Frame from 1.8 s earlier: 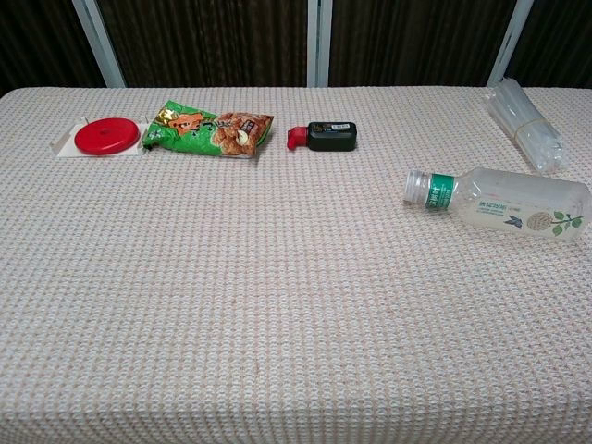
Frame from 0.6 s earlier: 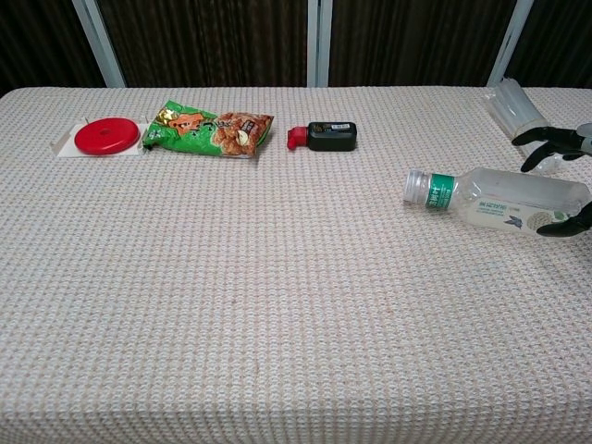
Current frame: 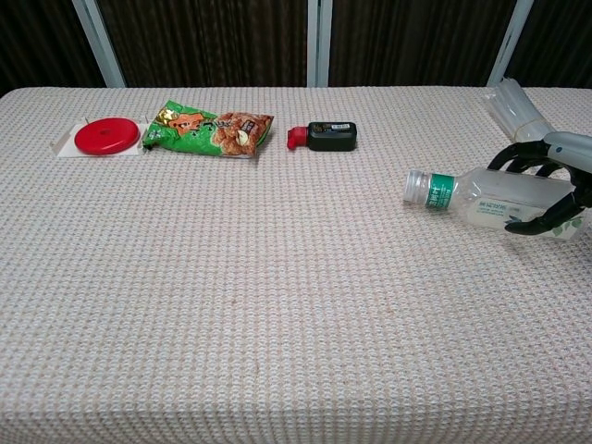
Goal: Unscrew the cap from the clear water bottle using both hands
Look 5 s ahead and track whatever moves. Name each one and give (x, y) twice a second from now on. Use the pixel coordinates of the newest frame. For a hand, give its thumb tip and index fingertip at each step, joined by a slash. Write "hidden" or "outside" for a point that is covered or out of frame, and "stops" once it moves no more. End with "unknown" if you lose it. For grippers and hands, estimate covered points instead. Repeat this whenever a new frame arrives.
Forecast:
clear plastic bottle with green label: (505, 202) (444, 174) (368, 142) (297, 115) (271, 113) (267, 118) (265, 126) (262, 131) (261, 133) (265, 126) (264, 123)
white bottle cap: (413, 187) (346, 149) (264, 101) (182, 57) (150, 51) (150, 50) (152, 54) (147, 62) (146, 65) (151, 54) (149, 52)
left robot hand: outside outside outside (84, 83)/(94, 0) (130, 74)/(146, 0) (133, 67)/(151, 0) (135, 62)/(155, 0) (141, 59)/(159, 0) (144, 59)/(160, 0) (140, 65)/(159, 0) (144, 68)/(161, 0)
right robot hand: (506, 228)/(487, 171) (448, 198)/(430, 139) (378, 167)/(361, 102) (313, 146)/(298, 73) (289, 146)/(274, 71) (285, 153)/(271, 77) (282, 160)/(269, 83) (279, 165)/(265, 89) (279, 167)/(264, 90) (283, 161)/(269, 83) (282, 159)/(269, 82)

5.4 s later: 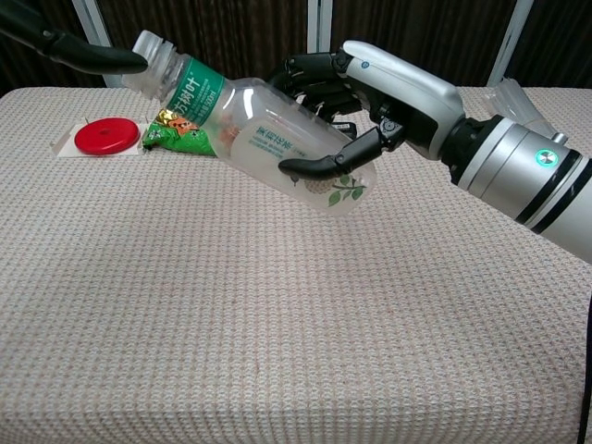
clear plastic bottle with green label: (261, 131) (263, 126) (264, 125) (268, 120) (267, 117) (266, 117) (266, 118) (272, 117) (322, 125) (381, 135) (395, 179)
white bottle cap: (144, 61) (146, 53) (146, 52) (149, 46) (146, 40) (146, 42) (146, 43) (145, 40) (125, 80) (100, 132) (135, 213)
left robot hand: (146, 64)/(162, 0) (146, 65)/(162, 0) (144, 63)/(161, 0) (134, 78)/(158, 0) (135, 72)/(159, 0) (137, 70)/(161, 2) (141, 72)/(165, 17) (140, 67)/(159, 14) (120, 102)/(138, 59) (96, 148)/(115, 117) (91, 182)/(121, 125)
right robot hand: (279, 166)/(265, 90) (281, 161)/(267, 84) (282, 161)/(268, 83) (286, 156)/(273, 78) (286, 153)/(273, 74) (286, 154)/(273, 75) (286, 155)/(273, 77) (292, 152)/(280, 75) (336, 155)/(322, 83) (389, 158)/(371, 93) (406, 202)/(376, 143)

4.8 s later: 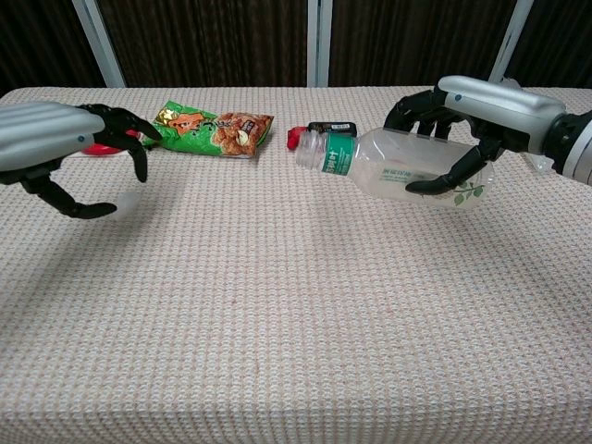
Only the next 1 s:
clear plastic bottle with green label: (401, 166) (387, 199) (387, 197)
white bottle cap: (128, 203) (146, 228) (146, 228)
left robot hand: (115, 208)/(142, 179) (55, 143)/(89, 43) outside
right robot hand: (407, 188)/(385, 131) (403, 223)/(364, 160) (582, 135)/(564, 55)

